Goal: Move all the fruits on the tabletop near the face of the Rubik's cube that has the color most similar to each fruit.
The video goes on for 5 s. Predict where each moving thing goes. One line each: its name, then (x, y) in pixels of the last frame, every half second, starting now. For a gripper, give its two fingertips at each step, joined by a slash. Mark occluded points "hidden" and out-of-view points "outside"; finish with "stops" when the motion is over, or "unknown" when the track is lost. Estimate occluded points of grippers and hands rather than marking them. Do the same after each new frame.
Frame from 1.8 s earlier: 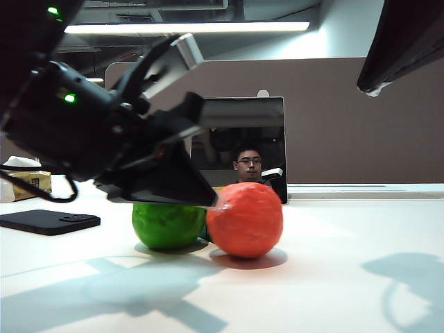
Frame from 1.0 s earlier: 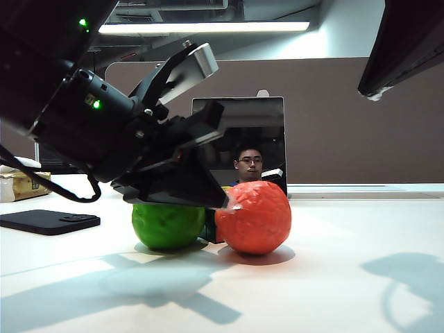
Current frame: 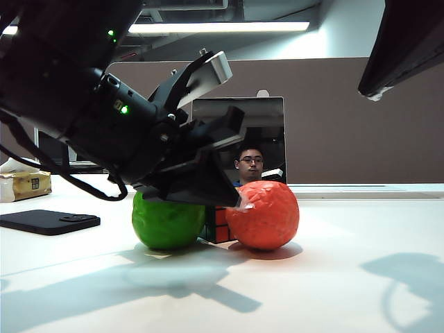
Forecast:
robot's left gripper: (240, 202)/(240, 202) (243, 202)/(243, 202) (230, 152)/(230, 152) (201, 96)/(201, 96) (104, 3)/(104, 3) outside outside outside outside outside outside
robot's right gripper: (363, 92)/(363, 92) (363, 92)/(363, 92) (363, 92)/(363, 92) (357, 85)/(357, 85) (376, 25)/(376, 25) (429, 6)/(429, 6) outside outside outside outside outside

